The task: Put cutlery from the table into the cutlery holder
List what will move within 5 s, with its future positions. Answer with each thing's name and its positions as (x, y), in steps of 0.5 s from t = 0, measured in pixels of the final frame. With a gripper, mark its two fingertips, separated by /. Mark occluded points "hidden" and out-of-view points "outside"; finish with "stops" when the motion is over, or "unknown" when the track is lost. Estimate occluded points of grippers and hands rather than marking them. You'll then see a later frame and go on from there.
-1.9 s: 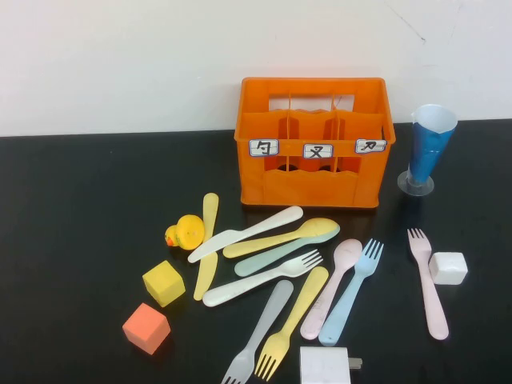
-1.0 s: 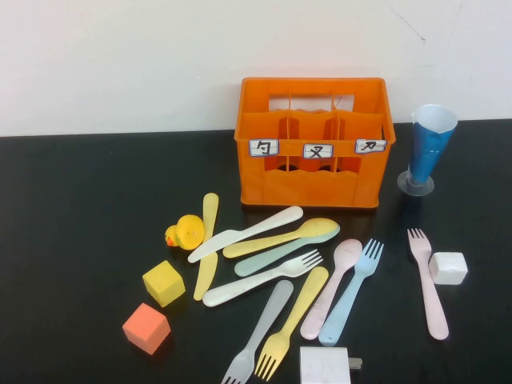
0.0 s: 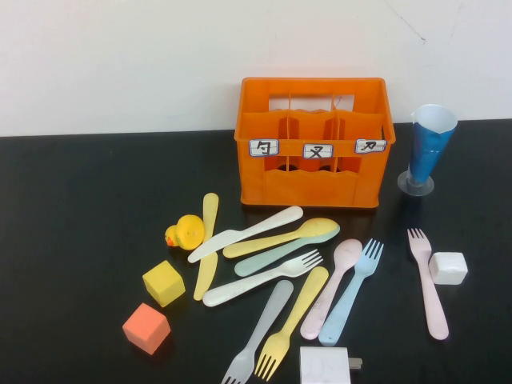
robot's left gripper: outside outside outside outside outside outside (12, 209)/(12, 209) (173, 221)/(173, 221) (269, 272)/(269, 272) (269, 318)/(283, 324) (257, 332)/(283, 346)

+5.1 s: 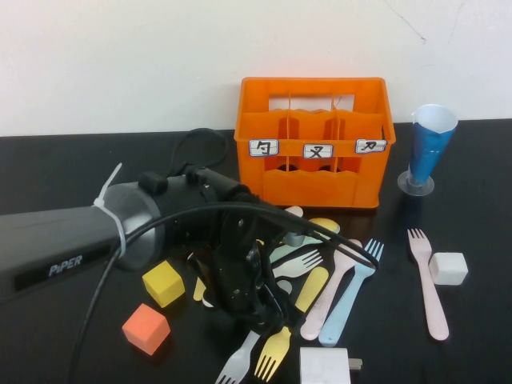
gray plastic fork: (253, 336) (239, 330) (242, 298) (259, 108) (290, 43) (330, 62) (313, 85) (314, 121) (308, 153) stops
robot's left gripper: (257, 332)/(283, 346) (263, 339)/(273, 345) (270, 290)/(280, 295) (264, 34)/(275, 31) (327, 21)/(338, 22) (340, 65)/(349, 67) (321, 83)/(331, 84) (320, 90)/(345, 95) (309, 14)/(316, 15) outside (97, 123)/(97, 123)

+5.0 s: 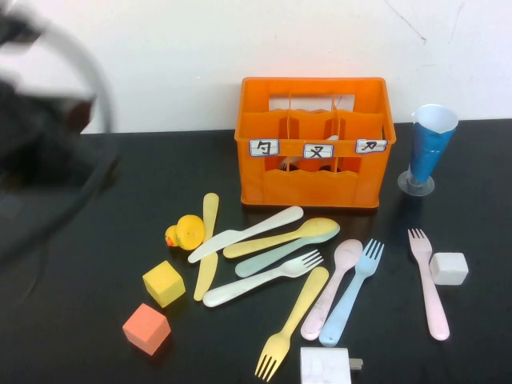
blue plastic fork: (351, 293) (351, 293) (351, 293) (354, 294) (356, 296) (358, 298) (367, 301) stops
yellow plastic fork: (291, 324) (291, 324) (291, 324) (291, 324) (291, 324) (291, 324) (287, 322) (281, 317) stops
robot's left gripper: (97, 123)/(97, 123) outside outside outside outside outside outside outside outside outside outside
robot's right gripper: outside (446, 347)/(446, 347) (376, 276)/(376, 276) (340, 290)/(340, 290) (336, 309)/(326, 294) (335, 319)/(324, 301) (338, 326)/(322, 303) (343, 311)/(324, 290) (321, 313)/(302, 292) (342, 333)/(321, 313) (338, 335)/(317, 315)

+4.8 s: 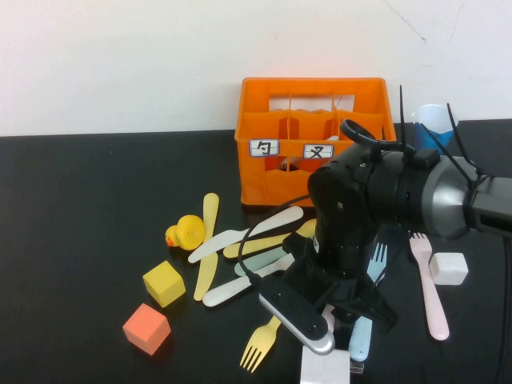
pink plastic spoon: (336, 293) (331, 290) (326, 289) (331, 295) (335, 302) (339, 308) (297, 243) (270, 129) (266, 64) (258, 93) (258, 122)
blue plastic fork: (369, 302) (369, 302) (369, 302) (376, 305) (383, 309) (390, 313) stops
yellow plastic fork: (279, 315) (274, 314) (273, 312) stops
robot's right gripper: (339, 334)/(318, 314) (310, 335)/(294, 316) (306, 338)/(292, 321) (336, 333)/(322, 317) (334, 333)/(323, 319) (300, 337)/(293, 321) (255, 253)/(253, 235) (215, 72)/(226, 53) (250, 25)/(267, 17) (237, 58)/(253, 50) (235, 63)/(264, 52)

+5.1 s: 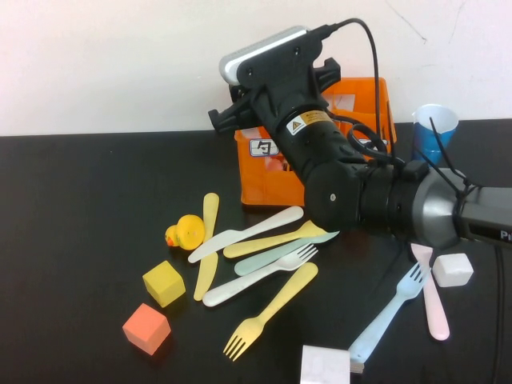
pink plastic spoon: (258, 128) (261, 141) (263, 154) stops
robot's left gripper: outside outside outside (41, 320)/(41, 320) (50, 313)/(51, 313) (51, 313)/(52, 313) (8, 312)/(8, 312) outside outside stops
robot's right gripper: (236, 61)/(265, 50) outside (364, 142)/(365, 142) outside outside stops

